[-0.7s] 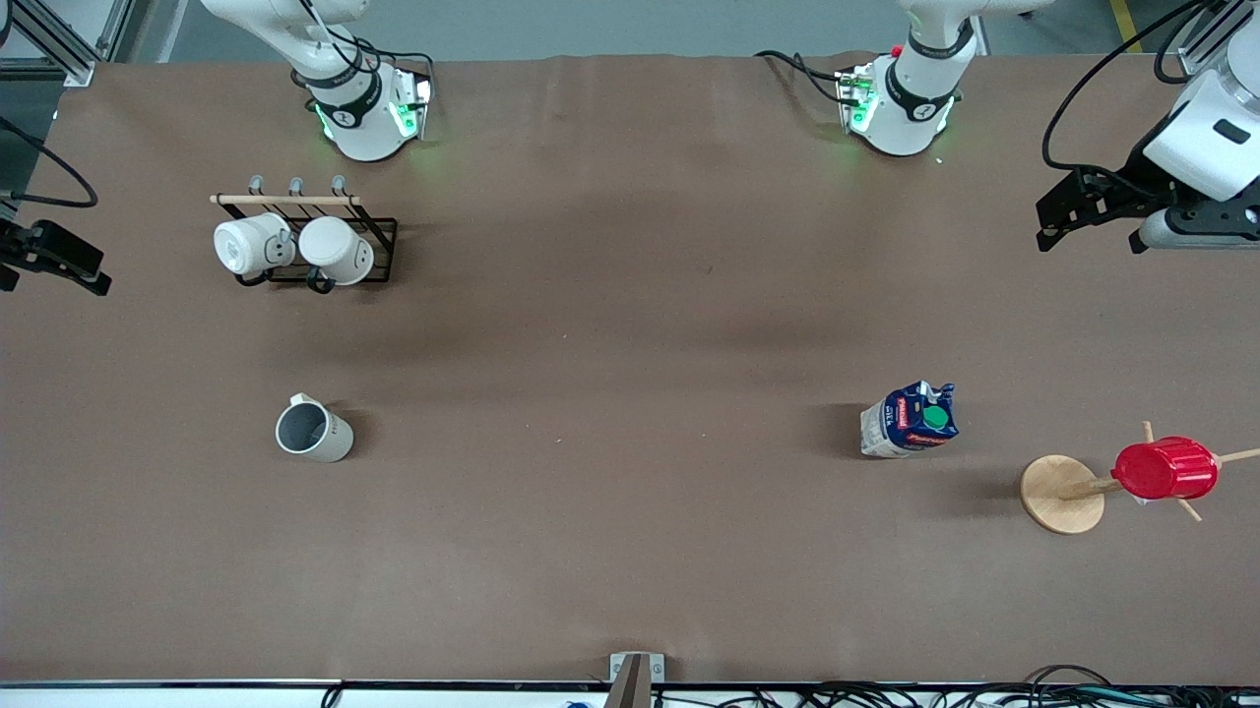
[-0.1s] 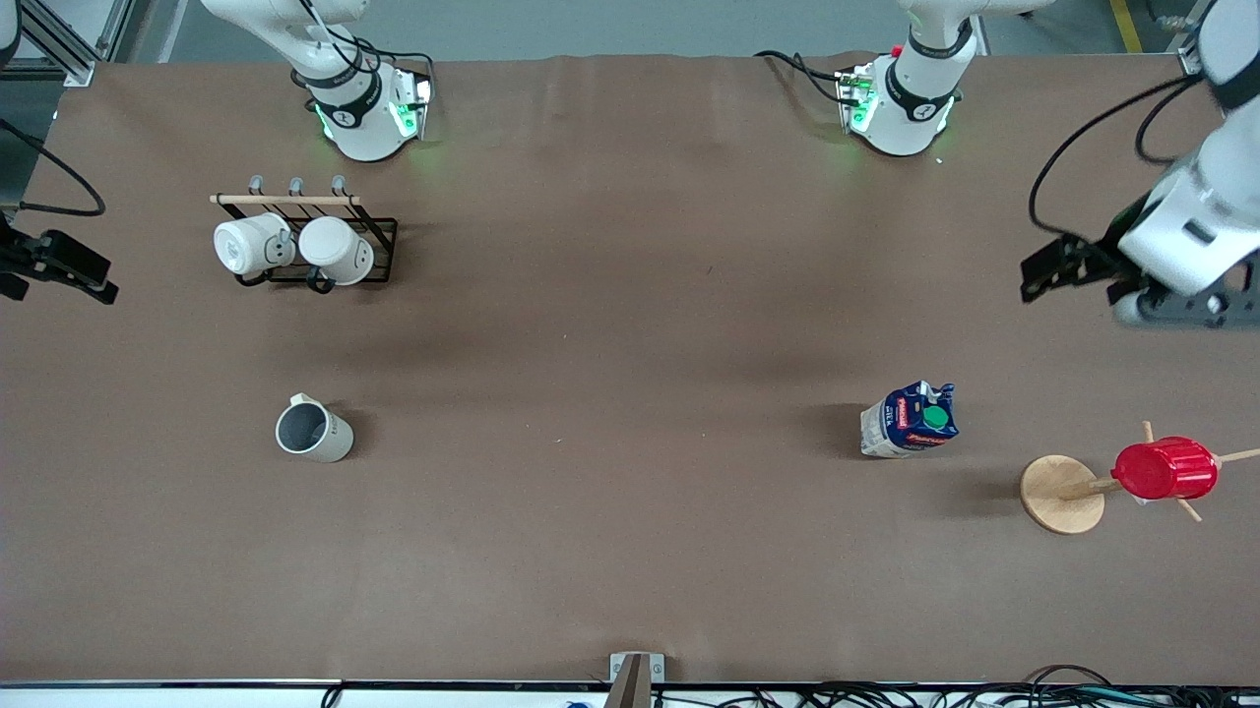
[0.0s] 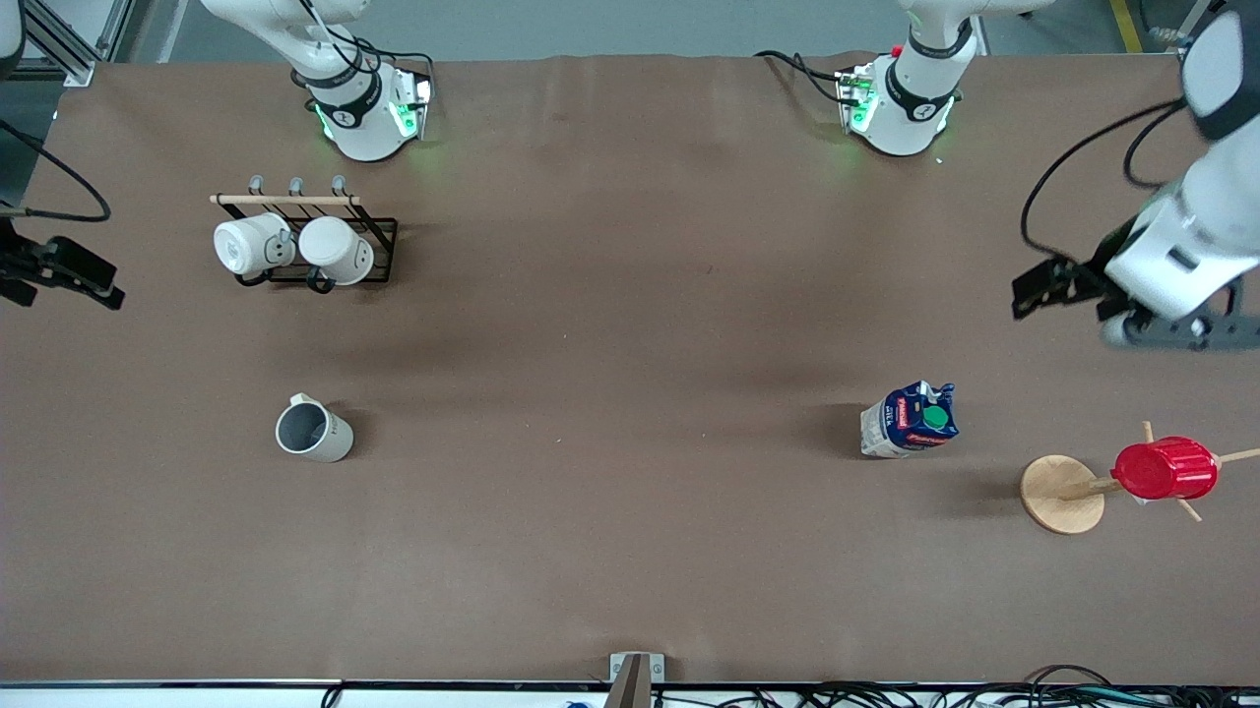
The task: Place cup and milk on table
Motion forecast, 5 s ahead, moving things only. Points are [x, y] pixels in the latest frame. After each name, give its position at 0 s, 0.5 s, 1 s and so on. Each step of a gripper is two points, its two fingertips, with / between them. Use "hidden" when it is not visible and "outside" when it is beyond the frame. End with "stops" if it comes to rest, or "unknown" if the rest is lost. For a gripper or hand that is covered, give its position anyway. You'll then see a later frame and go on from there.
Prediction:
robot's left gripper: [1019, 311]/[1097, 313] [951, 389]/[1017, 383] [905, 405]/[966, 401] [901, 421]/[959, 417] [905, 426]/[950, 422] [908, 426]/[940, 424] [912, 426]/[937, 424] [908, 426]/[933, 425] stops
robot's right gripper: [35, 299]/[117, 302] [125, 382]/[194, 383] [196, 417]/[255, 418] [222, 426]/[278, 425] [240, 429]/[290, 427] [248, 432]/[295, 429] [256, 434]/[297, 431] [267, 437]/[302, 434] [275, 436]/[295, 435] stops

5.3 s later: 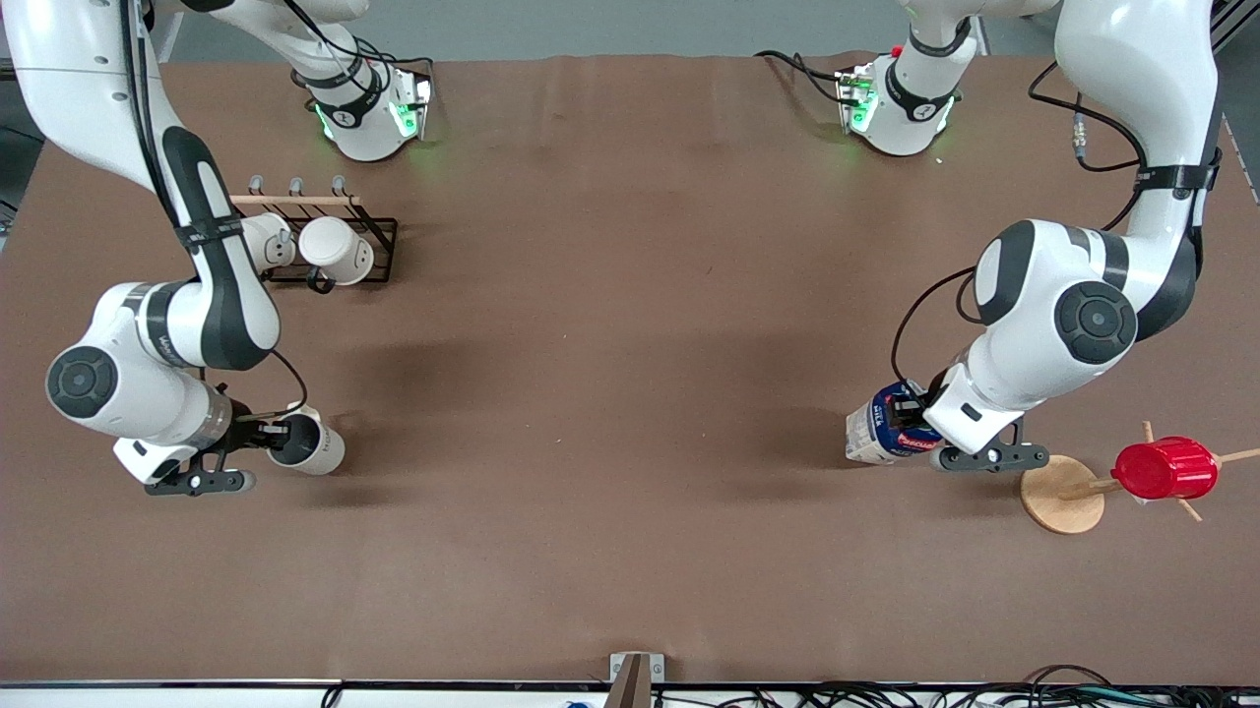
white mug: [305, 442] [383, 449] [492, 430] [570, 413] [601, 399] stops
blue milk carton: [894, 425] [889, 425] [876, 424] [827, 417] [749, 399] [686, 393] [665, 388] stops
robot's left gripper: [900, 427]/[925, 426] [896, 426]/[921, 426] [888, 424]/[913, 424] [839, 415]/[864, 414] [749, 392]/[773, 388] [679, 387]/[702, 381] [663, 383]/[686, 379] [649, 384]/[684, 377] [655, 396]/[715, 385] [826, 406]/[898, 396] [990, 337]/[1073, 337]
robot's right gripper: [274, 444]/[277, 443] [356, 445]/[359, 446] [468, 421]/[471, 422] [550, 402]/[553, 403] [577, 388]/[580, 389] [583, 384]/[593, 388] [520, 389]/[567, 406] [342, 407]/[405, 427] [98, 347]/[171, 364] outside/[40, 270] outside/[54, 288]

